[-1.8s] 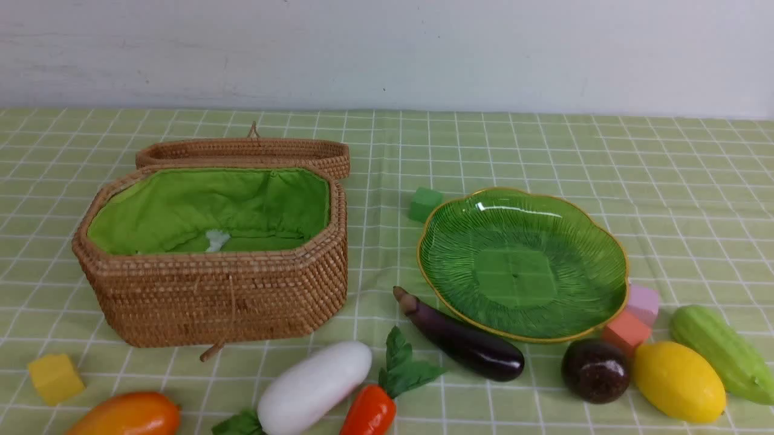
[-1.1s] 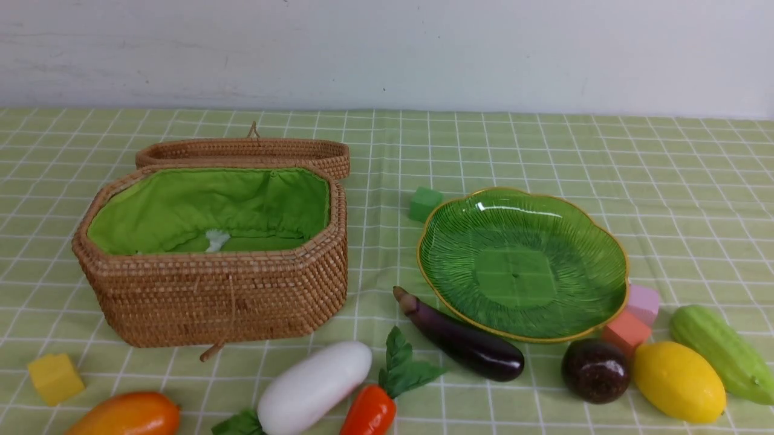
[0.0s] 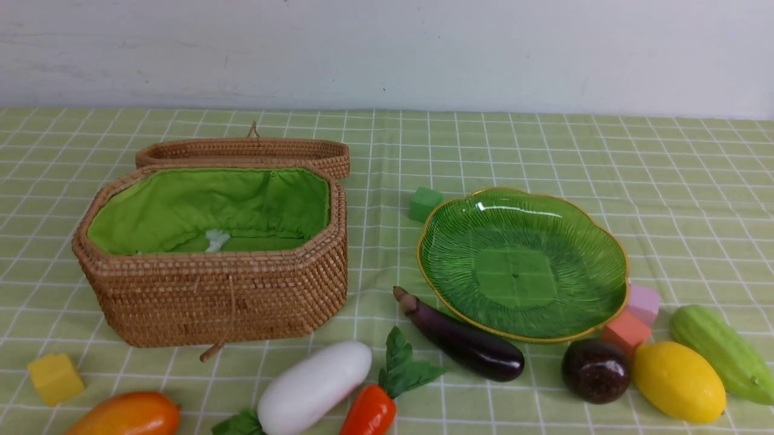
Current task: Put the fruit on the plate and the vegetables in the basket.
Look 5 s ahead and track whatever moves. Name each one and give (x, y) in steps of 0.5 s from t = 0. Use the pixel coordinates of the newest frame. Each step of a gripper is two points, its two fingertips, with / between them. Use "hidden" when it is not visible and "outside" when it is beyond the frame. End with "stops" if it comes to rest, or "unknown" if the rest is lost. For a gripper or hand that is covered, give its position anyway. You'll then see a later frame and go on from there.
robot's left gripper: outside outside outside outside/(27, 418) outside outside (7, 293)/(44, 289) (9, 363)/(91, 377) (61, 381)/(120, 422) (90, 411)/outside (99, 426)/outside

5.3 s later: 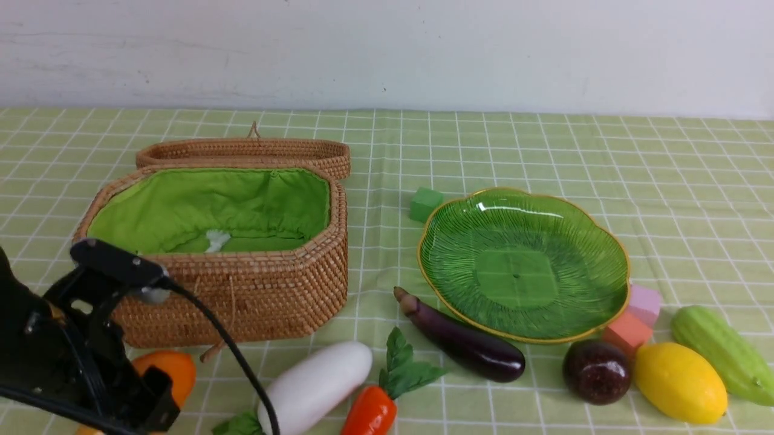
orange mango: (140, 396) (218, 269) (366, 187) (524, 243) (536, 251) (578, 258) (574, 261) (585, 270) stops
white radish with green leaves: (305, 393) (305, 393) (305, 393) (305, 393) (305, 393) (305, 393) (305, 393) (305, 393) (273, 337) (220, 244) (166, 152)
robot's left gripper: (113, 394)/(166, 422) (189, 259)/(245, 265) (376, 157)/(428, 163) (505, 226)/(557, 239) (487, 227)/(548, 238) (400, 123)/(465, 147) (246, 278)/(302, 310) (277, 340)/(313, 381) (289, 366)/(322, 408) (276, 358)/(312, 400) (176, 129)/(235, 171)

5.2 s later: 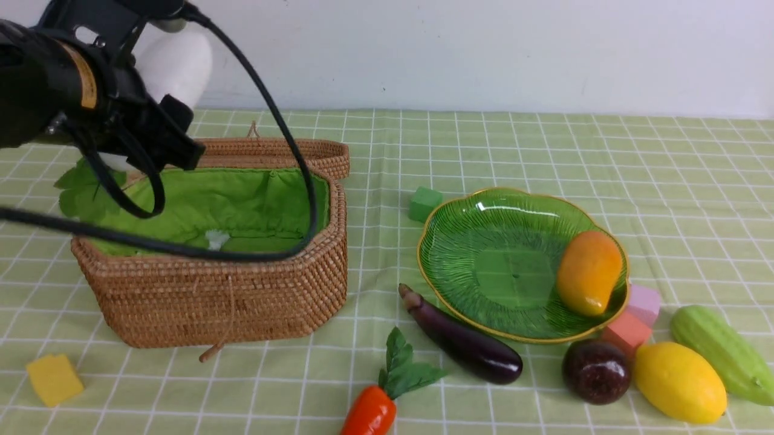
white radish with green leaves: (145, 115) (193, 172) (219, 229) (230, 251) (230, 251) hidden (230, 251) stops
orange carrot with green leaves: (375, 407) (375, 407) (375, 407) (375, 407) (375, 407) (370, 376) (274, 177) (232, 118) (259, 190) (272, 220) (272, 220)
robot's left gripper: (116, 102)/(177, 134) (171, 157)/(217, 189) (148, 203)/(214, 233) (247, 336)/(302, 348) outside outside (267, 206)/(296, 223) (203, 177)/(226, 191) (188, 193)/(246, 217) (349, 222)/(396, 202) (404, 349)/(447, 343)

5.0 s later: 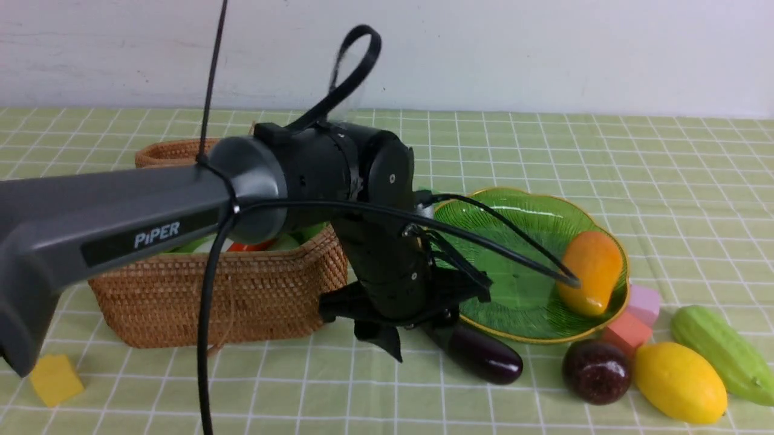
robot's left gripper: (404, 349)/(447, 343) (403, 331)/(439, 312) (418, 331)/(450, 308) (425, 344)/(457, 322) (429, 339)/(456, 321) (421, 320)/(467, 299) (408, 334)/(453, 304) (380, 325)/(419, 292) (388, 323)/(429, 292) (355, 231)/(414, 219) (417, 317)/(421, 355)

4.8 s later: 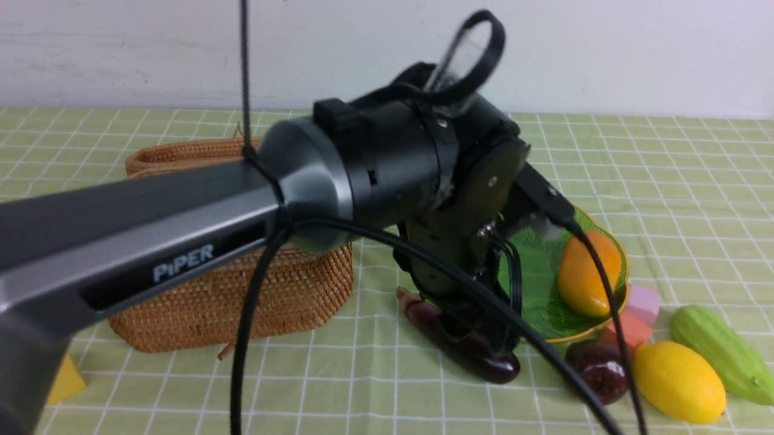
orange mango: (589, 273) (589, 273) (589, 273) (565, 266) (504, 261) (494, 264) (541, 266) (558, 267) (575, 268) (588, 270) (588, 270)
purple eggplant: (461, 340) (461, 340) (461, 340) (458, 343) (461, 346) (463, 346) (464, 346) (468, 347) (473, 348) (458, 337) (365, 274)
robot's left gripper: (434, 284)/(464, 321) (415, 309)/(408, 349) (420, 280)/(406, 321) (427, 282)/(412, 322) (428, 275)/(413, 316) (474, 319)/(457, 364) (453, 315)/(438, 356) (439, 289)/(426, 330) (440, 292)/(430, 332) (430, 321)/(422, 345) (393, 257)/(390, 286)

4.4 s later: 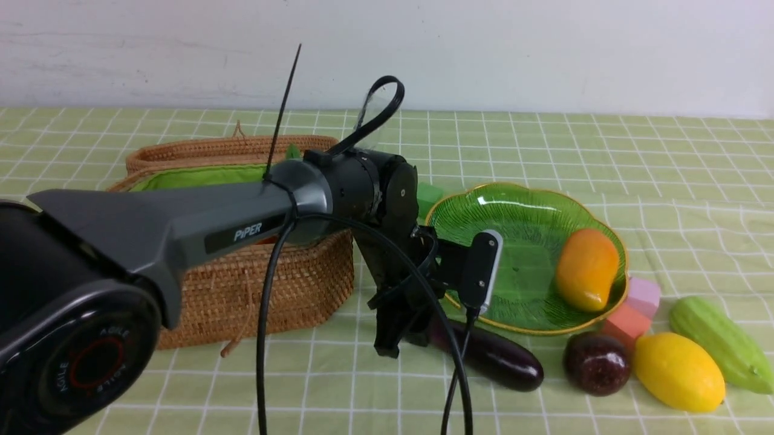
purple eggplant: (476, 349) (383, 286) (290, 223) (216, 178) (221, 205) (223, 216) stops
robot's left gripper: (432, 316)/(425, 340) (410, 285)/(404, 312) (154, 146)/(170, 168) (144, 167)/(178, 204) (118, 72)/(171, 87) outside outside outside outside outside outside

